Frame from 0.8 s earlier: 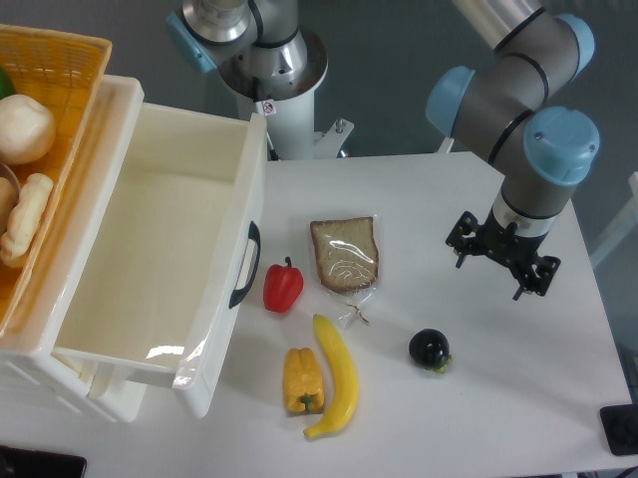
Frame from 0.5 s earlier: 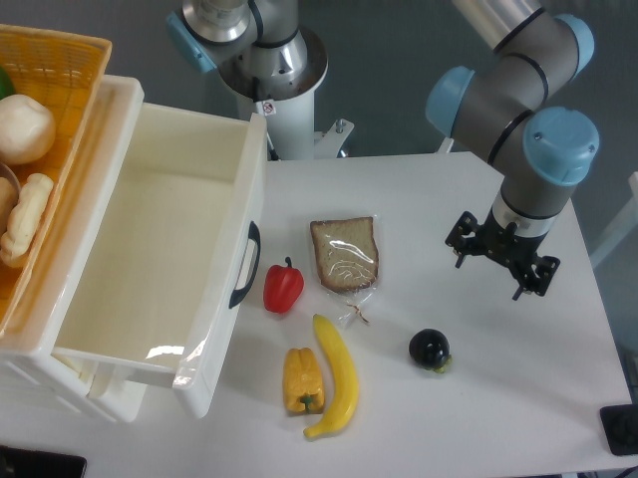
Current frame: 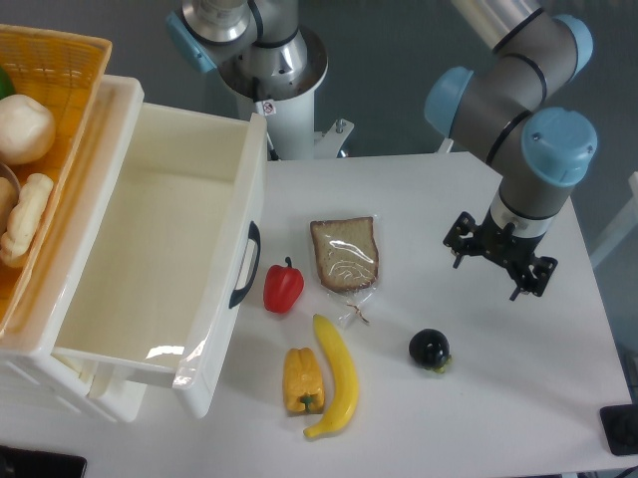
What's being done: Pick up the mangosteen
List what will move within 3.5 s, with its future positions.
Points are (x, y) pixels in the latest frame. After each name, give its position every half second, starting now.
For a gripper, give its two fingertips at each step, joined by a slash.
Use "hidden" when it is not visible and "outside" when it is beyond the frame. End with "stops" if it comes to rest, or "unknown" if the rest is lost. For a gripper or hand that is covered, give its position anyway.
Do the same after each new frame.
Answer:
dark purple mangosteen: (430, 350) (430, 350) (430, 350) (430, 350) (430, 350) (431, 351) (442, 350) (465, 341)
gripper: (515, 293)/(463, 264) (486, 306)/(436, 278) (470, 339)/(421, 315) (463, 352)/(414, 328) (457, 357)/(408, 332) (442, 353)/(422, 344) (449, 349)/(438, 344) (471, 345)/(463, 341)

